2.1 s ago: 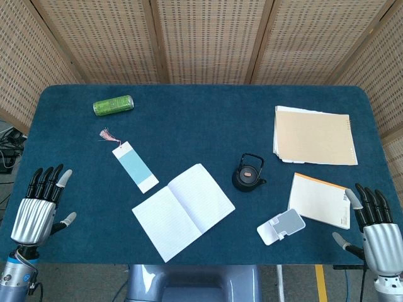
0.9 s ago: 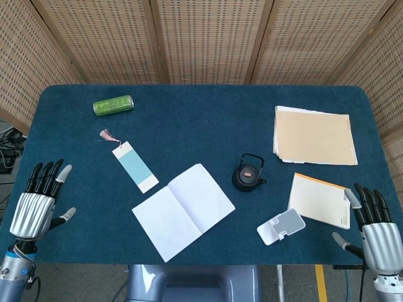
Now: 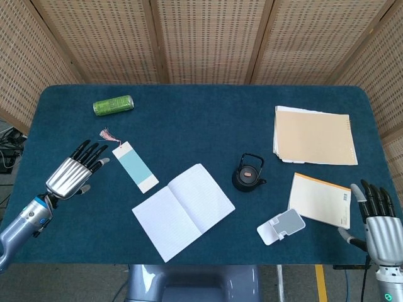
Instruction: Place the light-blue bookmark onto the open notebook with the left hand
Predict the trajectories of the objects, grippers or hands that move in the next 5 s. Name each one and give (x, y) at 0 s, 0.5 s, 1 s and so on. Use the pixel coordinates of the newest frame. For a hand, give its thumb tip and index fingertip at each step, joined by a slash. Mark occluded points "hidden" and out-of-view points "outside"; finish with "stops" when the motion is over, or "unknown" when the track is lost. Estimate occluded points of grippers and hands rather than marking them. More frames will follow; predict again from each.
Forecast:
left robot hand: (89, 186)/(108, 159) (107, 181)/(126, 157) (116, 180)/(134, 158) (121, 178)/(140, 157) (125, 177)/(143, 156) (127, 178)/(146, 157) (128, 178)/(148, 158) (128, 178)/(148, 158) (128, 178)/(147, 159) (130, 178)/(148, 160) (137, 181)/(155, 164)
right robot hand: (339, 229)/(352, 185) (346, 225)/(360, 182) (349, 225)/(364, 181) stops

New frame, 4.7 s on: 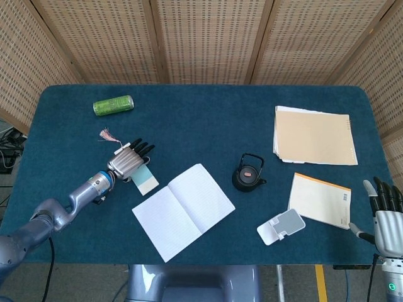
light-blue bookmark with pink tassel: (136, 168) (146, 173) (156, 182) (166, 195) (173, 205) (176, 211) (176, 215) (177, 214) stops
left robot hand: (130, 179)/(149, 160) (141, 183)/(159, 166) (152, 190)/(170, 175) (163, 201)/(180, 189) (171, 210)/(188, 199) (175, 216)/(192, 206) (175, 220)/(192, 209) (174, 220)/(192, 209) (172, 222)/(195, 205) (170, 225)/(194, 208) (166, 222)/(183, 212)
right robot hand: (350, 224)/(365, 181) (350, 224)/(365, 181) (351, 223)/(366, 180) (352, 222)/(370, 180) (355, 222)/(374, 179) (356, 222)/(377, 179) stops

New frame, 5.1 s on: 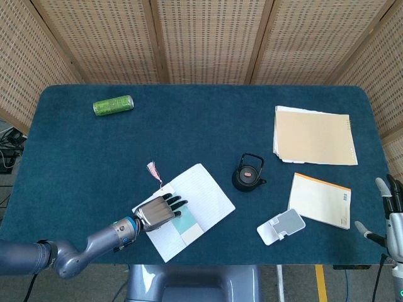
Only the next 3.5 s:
left robot hand: (166, 221)/(181, 213) (167, 222)/(182, 213) (165, 223)/(180, 215) (165, 223)/(180, 215) (166, 224)/(181, 216) (162, 221)/(180, 208) (141, 212)/(157, 186) (117, 204)/(125, 164)
right robot hand: (356, 222)/(377, 179) (356, 222)/(378, 179) (355, 222)/(376, 179) (355, 222)/(376, 179) (355, 222)/(376, 179) (356, 222)/(377, 179) (355, 223)/(375, 180) (351, 225)/(369, 181)

